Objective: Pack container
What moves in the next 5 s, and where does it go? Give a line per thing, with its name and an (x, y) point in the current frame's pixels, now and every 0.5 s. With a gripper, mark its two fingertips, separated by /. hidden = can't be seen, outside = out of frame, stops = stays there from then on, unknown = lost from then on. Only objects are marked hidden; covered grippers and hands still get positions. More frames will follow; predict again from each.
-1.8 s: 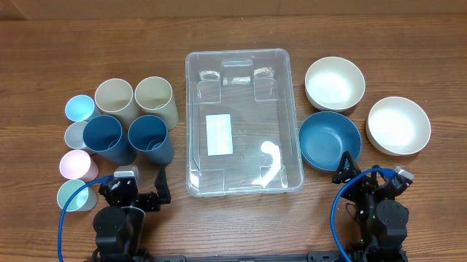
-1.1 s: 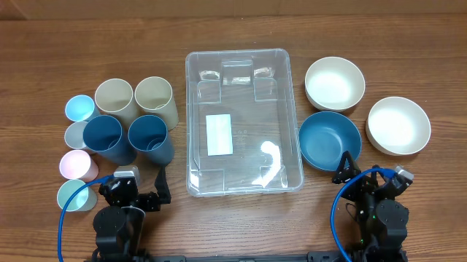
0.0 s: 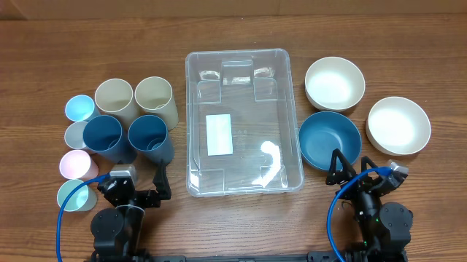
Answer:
cream bowl: (398, 126) (398, 126) (398, 126) (398, 126) (398, 126) (398, 126) (377, 94) (356, 63) (280, 78) (245, 93) (243, 105)
robot's left gripper: (123, 162)/(160, 161) (113, 161)/(153, 158) (87, 167)/(134, 162) (62, 134)/(115, 124) (69, 115)/(120, 107) (72, 122)/(122, 114) stops
robot's right gripper: (337, 151)/(363, 160) (355, 123)/(389, 135) (403, 80)/(435, 106) (421, 103)/(442, 135) (421, 120)/(438, 151) (414, 140)/(419, 152) (427, 138)/(427, 138) (375, 82)/(375, 82) (276, 88)/(276, 88) (266, 88)/(267, 88) (254, 76)/(270, 73)

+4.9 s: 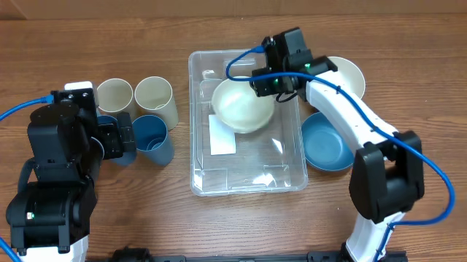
cream bowl: (335, 84) (335, 84) (335, 84) (343, 70) (355, 47) (245, 62) (238, 93) (243, 103) stops
blue bowl: (330, 141) (330, 141) (330, 141) (330, 141) (330, 141) (330, 141) (330, 141) (330, 141) (330, 141) (330, 141) (337, 116)
robot's right gripper: (252, 83)/(267, 80) (340, 51)/(363, 57) (362, 83)/(377, 94) (350, 96)/(354, 100) (370, 66)/(370, 66) (276, 71)/(276, 71) (266, 98)/(266, 98) (264, 83)/(288, 85) (364, 90)/(389, 104) (349, 134)/(367, 147) (353, 149)/(353, 149)

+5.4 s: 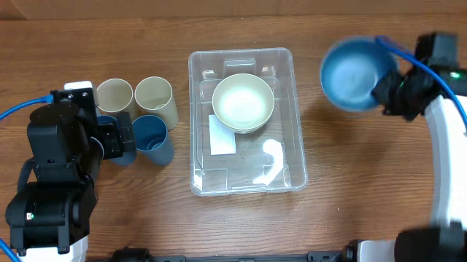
cream bowl: (244, 104) (244, 104) (244, 104) (244, 104) (244, 104) (242, 98) (240, 96) stops
cream bowl: (243, 103) (243, 103) (243, 103) (243, 103) (243, 103) (241, 97) (240, 94) stops
blue bowl: (359, 74) (263, 69) (243, 90) (243, 100) (243, 100) (241, 95) (240, 92) stops
robot's left gripper: (71, 122)/(122, 115) (71, 122)/(122, 115) (71, 122)/(122, 115) (71, 122)/(122, 115) (71, 122)/(122, 115) (71, 122)/(122, 115) (71, 122)/(122, 115) (71, 122)/(122, 115) (70, 116)/(121, 109) (66, 110)/(117, 102) outside/(34, 69)
robot's right gripper: (379, 95)/(379, 95) (294, 80)/(294, 80) (263, 101)/(276, 102) (274, 98)/(280, 98) (263, 135)/(270, 135) (245, 125)/(251, 124) (245, 122)/(253, 121) (323, 83)/(351, 92) (410, 93)/(433, 126) (403, 95)/(425, 127) (402, 95)/(425, 127)

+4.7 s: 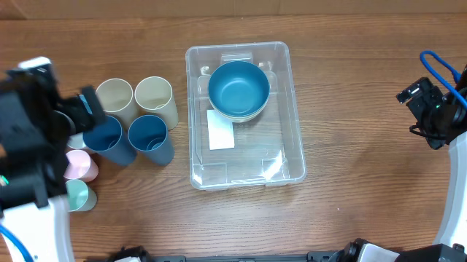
small light blue cup: (84, 110) (84, 110) (84, 110) (85, 109) (76, 95) (90, 61) (176, 57) (267, 104) (280, 124) (277, 125) (274, 127)
robot's left gripper: (39, 110)/(89, 94) (13, 109)/(41, 82) (52, 124)/(74, 106) (66, 120)/(78, 112) (72, 110)/(72, 110) (37, 43)/(37, 43) (190, 60)/(190, 60) (256, 102)/(256, 102) (269, 115)/(269, 115) (265, 112)/(268, 114) (256, 105)/(262, 109)

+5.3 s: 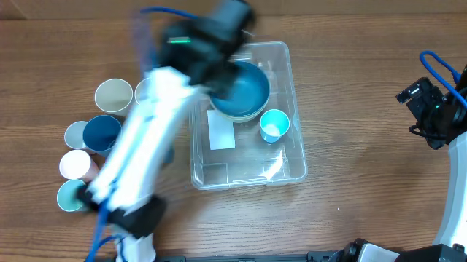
small grey cup: (82, 137) (83, 137) (84, 137) (85, 137) (61, 98) (62, 62) (203, 71) (272, 103) (273, 116) (274, 124) (274, 124)
robot's left gripper: (202, 78)/(213, 82) (13, 97)/(29, 88) (50, 130)/(62, 121) (72, 148)/(83, 139) (72, 138)/(72, 137) (41, 62)/(41, 62) (220, 71)/(220, 71) (265, 102)/(265, 102) (262, 103)/(266, 106) (209, 77)/(220, 82) (33, 131)/(65, 116)

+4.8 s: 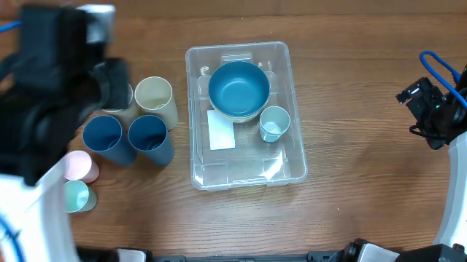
small pink cup: (80, 166) (80, 166) (80, 166) (80, 163) (84, 137) (95, 83) (225, 95) (273, 113) (276, 122) stops
robot's left gripper: (102, 76)/(120, 76) (26, 167)/(48, 144) (52, 172)/(67, 157) (64, 174)/(72, 166) (65, 169)/(65, 169) (49, 87)/(49, 87) (227, 88)/(228, 88) (265, 106)/(265, 106) (253, 100)/(267, 110) (140, 88)/(158, 90) (33, 145)/(45, 137)

